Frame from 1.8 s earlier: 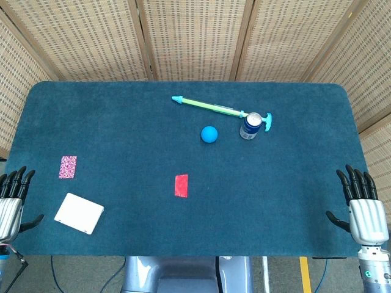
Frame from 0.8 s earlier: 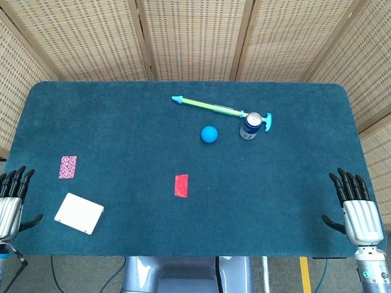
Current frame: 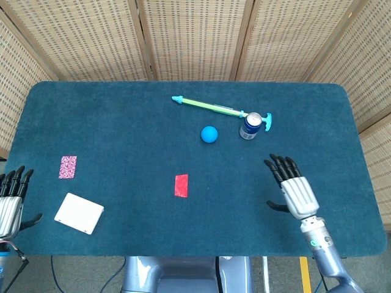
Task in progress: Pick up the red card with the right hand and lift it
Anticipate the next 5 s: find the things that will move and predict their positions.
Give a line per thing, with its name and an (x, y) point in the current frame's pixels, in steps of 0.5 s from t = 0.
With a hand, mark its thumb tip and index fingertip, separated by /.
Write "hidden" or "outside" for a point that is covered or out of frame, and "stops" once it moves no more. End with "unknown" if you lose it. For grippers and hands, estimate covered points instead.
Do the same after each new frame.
right robot hand: (268, 202)/(265, 161) (227, 206)/(222, 165) (203, 207)/(196, 168) (194, 205)/(187, 166) (188, 202)/(181, 164) (182, 200)/(176, 163) (181, 200)/(174, 164) (180, 194)/(175, 162) (184, 186)/(177, 160) (183, 198)/(176, 166) (181, 201)/(175, 167)

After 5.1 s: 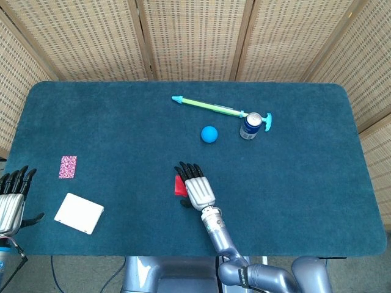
red card: (181, 185) (181, 183) (182, 184) (182, 184) (182, 184) (182, 184) (181, 182) (181, 178) (181, 174) (177, 165) (184, 159)
right robot hand: (181, 201)/(175, 167) (182, 194)/(177, 166) (184, 193)/(182, 181) (185, 193)/(185, 189) (185, 193)/(186, 190) (185, 193)/(186, 189) (185, 187)/(185, 184) (184, 178)/(184, 175) (183, 170)/(183, 167) (181, 164)/(181, 161) (189, 158)/(190, 155)

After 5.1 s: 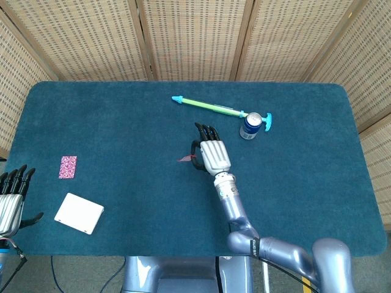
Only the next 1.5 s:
red card: (187, 158) (216, 161) (252, 176) (268, 201)
left robot hand: (43, 213)/(34, 169) (44, 215)/(36, 170) (47, 217)/(41, 173) (49, 219)/(44, 175)
right robot hand: (192, 157)/(193, 154) (225, 161)/(226, 157) (263, 176)/(265, 173) (281, 203)/(282, 200)

